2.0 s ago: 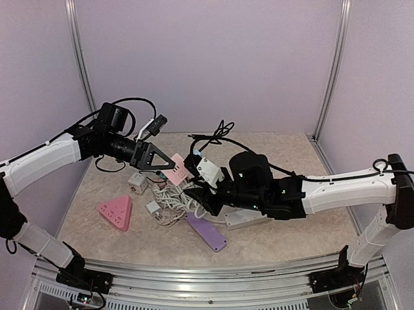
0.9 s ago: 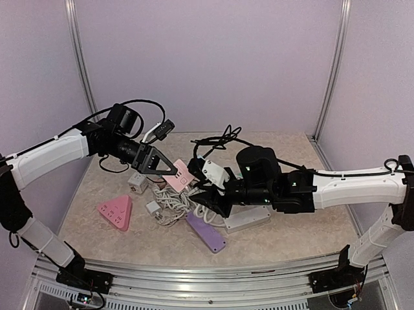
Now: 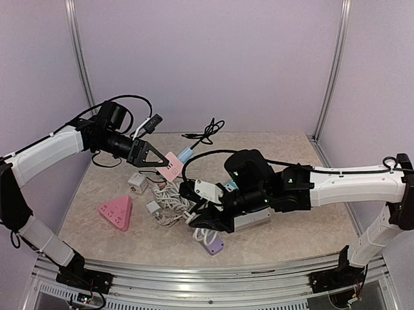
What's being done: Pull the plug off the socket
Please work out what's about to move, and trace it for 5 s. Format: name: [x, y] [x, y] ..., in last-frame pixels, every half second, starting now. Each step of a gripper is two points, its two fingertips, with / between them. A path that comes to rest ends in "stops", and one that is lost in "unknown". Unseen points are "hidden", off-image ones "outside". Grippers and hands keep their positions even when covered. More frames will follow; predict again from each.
pink cube socket: [169, 167] [162, 153] [161, 153] [163, 158] [165, 162] [170, 154] [175, 160] [177, 162] [177, 164] stops
light blue charger plug with black cable: [185, 155] [173, 140] [173, 139] [175, 143] [178, 147] [183, 137] [189, 142] [191, 145] [192, 147] stops
white plug with coiled cord: [203, 228] [206, 204] [245, 183] [251, 194] stops
white power strip: [248, 219] [248, 219] [249, 226] [247, 229] stops
robot's left gripper: [166, 162]/[168, 163] [156, 150]/[159, 151] [156, 149]/[157, 150] [157, 151]/[159, 154] [159, 156]/[162, 161] [168, 144]/[165, 149] [175, 153]/[172, 158] [175, 154]/[172, 159] [175, 155]/[172, 161] stops
robot's right gripper: [191, 224]/[192, 213] [198, 197]/[204, 187] [236, 170]/[243, 167] [239, 182]/[248, 180] [235, 177]/[256, 172] [229, 143]/[242, 138] [202, 152]/[210, 145] [194, 148]/[200, 143] [190, 143]/[195, 139] [188, 141]/[193, 139] [189, 140]/[191, 139]

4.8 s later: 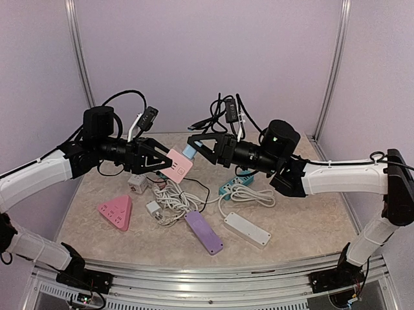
light blue charger plug with black cable: [192, 150] [193, 151] [193, 151] [190, 150] [189, 152] [192, 155] [194, 156] [192, 156] [193, 157] [199, 156] [207, 150]
robot's right gripper: [189, 140]/[192, 139] [189, 140]/[192, 138] [192, 140]/[193, 140] [187, 142]/[191, 140] [182, 140]/[190, 137] [192, 144]/[196, 142] [193, 145]/[196, 144] [190, 146]/[195, 144] [188, 144]/[195, 141] [197, 149]/[201, 147] [207, 139]/[211, 139]

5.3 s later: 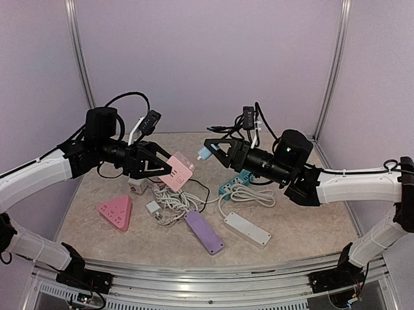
pink cube socket: [177, 172] [180, 169] [168, 192] [153, 205] [145, 217] [141, 225] [141, 225] stops
light blue charger plug with black cable: [207, 152] [233, 152] [279, 161] [281, 178] [278, 185] stops
robot's left gripper: [176, 162]/[170, 169] [176, 162]/[177, 166] [156, 189]/[165, 188] [142, 203]/[152, 199] [134, 216]/[146, 211] [131, 224]/[144, 221] [133, 222]/[147, 220] [132, 222]/[149, 219] [129, 211]/[151, 206] [100, 165]/[119, 155] [69, 164]/[88, 156]
robot's right gripper: [206, 142]/[210, 142] [231, 142]/[239, 143] [277, 155]/[287, 155] [276, 172]/[285, 172] [272, 181]/[283, 180] [268, 176]/[288, 173] [272, 165]/[293, 164] [273, 160]/[295, 159] [273, 156]/[294, 156] [280, 151]/[301, 151] [305, 152]/[327, 154]

